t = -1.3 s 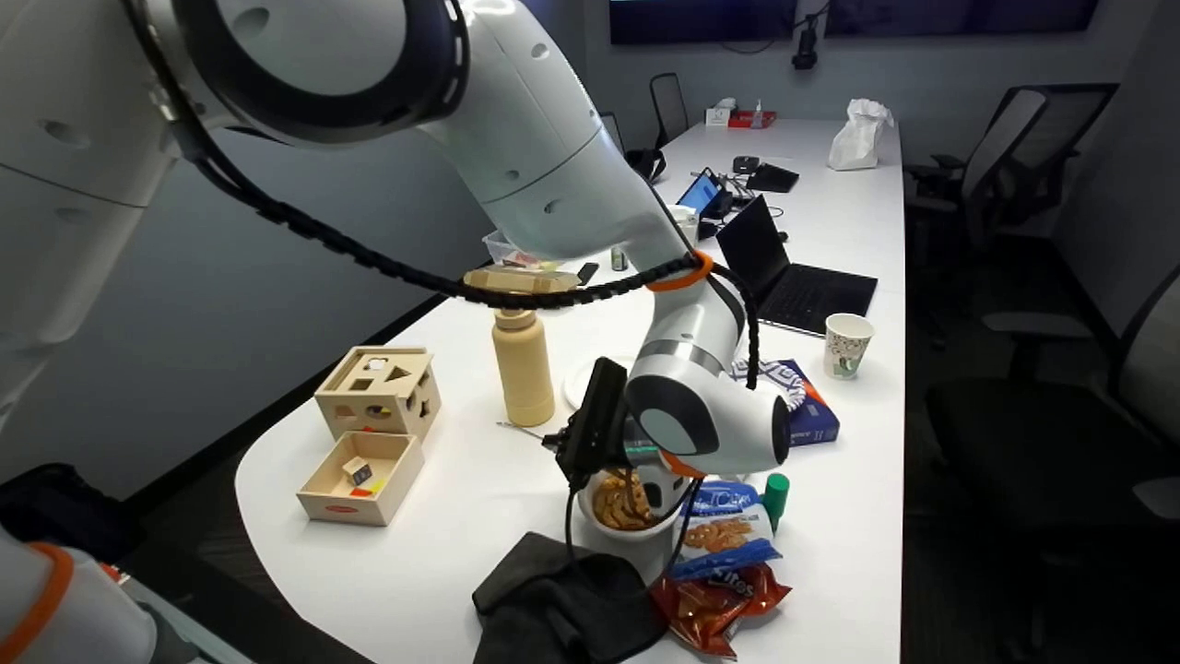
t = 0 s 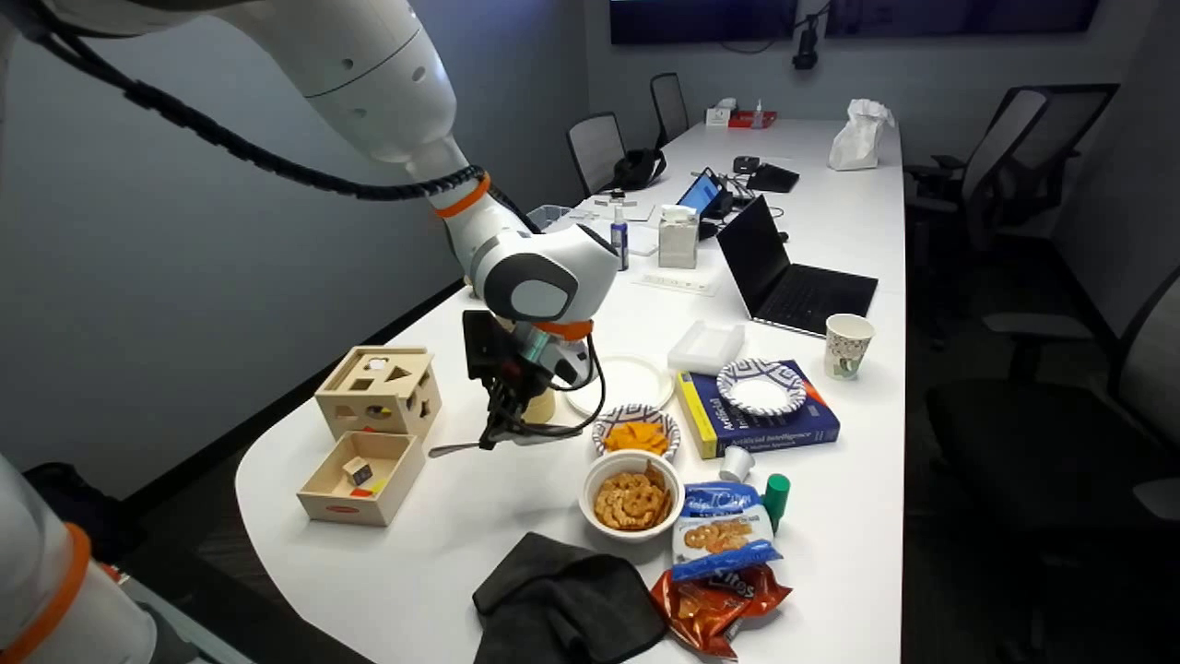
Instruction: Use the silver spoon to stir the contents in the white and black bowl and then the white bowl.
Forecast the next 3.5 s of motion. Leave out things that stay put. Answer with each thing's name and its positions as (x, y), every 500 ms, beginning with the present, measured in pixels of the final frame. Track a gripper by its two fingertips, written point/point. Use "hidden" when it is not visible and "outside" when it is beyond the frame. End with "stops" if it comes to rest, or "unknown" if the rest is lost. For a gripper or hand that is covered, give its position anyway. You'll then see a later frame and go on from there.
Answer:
silver spoon: (496, 441) (506, 460) (527, 467) (555, 467) (569, 467) (582, 468) (587, 473) (585, 482)
green cylinder block: (774, 502) (774, 502) (774, 502) (776, 502) (778, 502) (779, 502) (800, 512) (839, 532)
gripper: (486, 448)/(486, 447) (497, 467)/(496, 465) (517, 473)/(517, 472) (543, 473)/(543, 472) (559, 472)/(559, 471) (574, 476)/(574, 474) (580, 490)/(576, 468) (589, 481)/(583, 447)

